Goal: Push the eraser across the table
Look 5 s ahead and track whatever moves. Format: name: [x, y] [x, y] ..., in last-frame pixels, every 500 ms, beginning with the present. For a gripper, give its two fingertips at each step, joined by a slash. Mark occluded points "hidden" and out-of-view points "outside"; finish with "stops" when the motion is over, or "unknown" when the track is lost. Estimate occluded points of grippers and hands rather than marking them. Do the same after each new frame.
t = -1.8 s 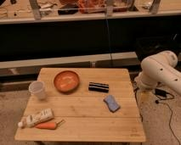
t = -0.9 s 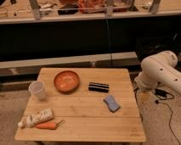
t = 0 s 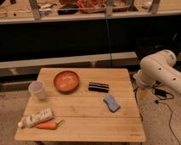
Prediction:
robot's right gripper: [138, 100]/[133, 80] [136, 95]/[131, 75] [132, 90]/[127, 71] [127, 87]/[121, 69] [122, 85]/[117, 67] [117, 83]/[112, 66] [114, 81]/[110, 69] [111, 77]/[110, 74] [108, 77]/[107, 76] [106, 78]/[105, 77] [104, 78]/[103, 77]

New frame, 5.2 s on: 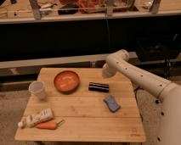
black striped eraser: [99, 87] [99, 87] [99, 87] [99, 87] [99, 87] [99, 87] [99, 88] [98, 90] [98, 92] [97, 93] [97, 95]
robot's right gripper: [103, 78]/[103, 77] [102, 78]/[101, 77] [99, 78]/[99, 77] [98, 79]/[97, 78] [98, 80]/[97, 80] [98, 83]/[97, 82] [98, 85]/[97, 84] [97, 87]/[96, 86] [96, 89]/[95, 88] [96, 89]/[95, 89] [95, 92]/[94, 91]

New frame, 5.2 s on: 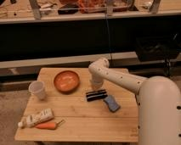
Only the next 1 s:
black striped eraser: [96, 95] [97, 97] [98, 102]
blue sponge: [112, 104] [113, 105] [114, 107]
robot's right gripper: [94, 92]/[93, 92] [95, 94]/[94, 94] [94, 97]/[93, 96]

